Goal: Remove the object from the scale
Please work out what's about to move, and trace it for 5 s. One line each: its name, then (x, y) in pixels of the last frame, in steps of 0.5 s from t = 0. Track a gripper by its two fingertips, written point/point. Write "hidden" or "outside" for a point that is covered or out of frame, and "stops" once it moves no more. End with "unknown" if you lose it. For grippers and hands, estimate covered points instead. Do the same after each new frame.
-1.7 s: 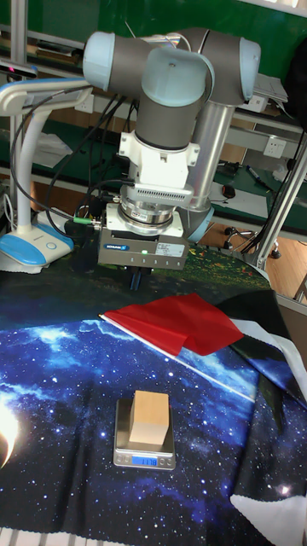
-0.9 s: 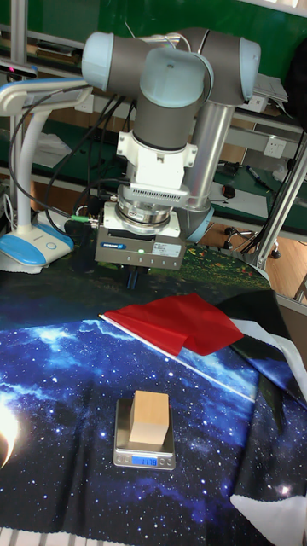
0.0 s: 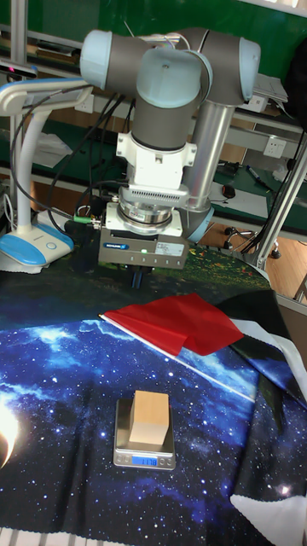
two-finger robot gripper: (133, 287)/(138, 288) (131, 291)/(136, 291) (129, 294)/(134, 295) (127, 297)/(132, 298) (128, 300)/(133, 301) (129, 303)/(134, 304) (131, 316)/(136, 317) (136, 373)/(142, 374) (147, 387)/(153, 387) (159, 389)/(165, 390) (150, 392)/(178, 394)

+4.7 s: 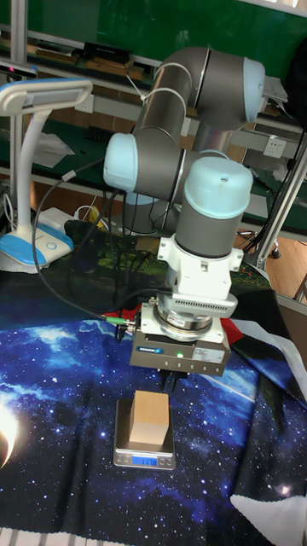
wooden block: (149, 417) (149, 417) (149, 417) (149, 417) (149, 417) (148, 412) (140, 402) (109, 382) (113, 370) (139, 363) (165, 367)
two-finger robot gripper: (165, 391)/(170, 391) (141, 393)/(184, 395) (135, 397)/(183, 400) (133, 403)/(178, 407) (131, 409)/(172, 414) (130, 406)/(169, 411) (123, 396)/(161, 401) (90, 382)/(129, 384) (93, 371)/(132, 373) (120, 363)/(159, 366) (147, 367)/(185, 370)

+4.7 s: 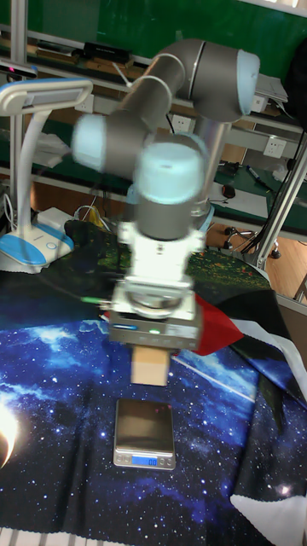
wooden block: (150, 360) (175, 372) (201, 383) (204, 389) (201, 393) (198, 398) stops
two-finger robot gripper: (131, 360)/(170, 363) (158, 371)/(195, 374) (184, 381)/(219, 386) (187, 386)/(222, 392) (184, 391)/(219, 397) (181, 396)/(216, 402) (179, 398)/(218, 403) (178, 398)/(221, 402) (176, 398)/(225, 402) (176, 384)/(225, 389) (176, 369)/(224, 377)

